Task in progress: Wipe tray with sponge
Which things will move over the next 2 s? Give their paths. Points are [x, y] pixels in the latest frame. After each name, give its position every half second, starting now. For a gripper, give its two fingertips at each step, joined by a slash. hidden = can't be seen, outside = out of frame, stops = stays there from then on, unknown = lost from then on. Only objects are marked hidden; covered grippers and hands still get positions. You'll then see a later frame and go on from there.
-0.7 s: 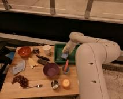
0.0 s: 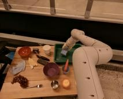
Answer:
blue sponge: [65, 52] [64, 57] [65, 55] [63, 54] [62, 56]
robot's right gripper: [67, 49]/[67, 49] [66, 54]/[66, 54] [68, 53]/[69, 53] [65, 50]/[66, 50] [64, 54]/[65, 54]

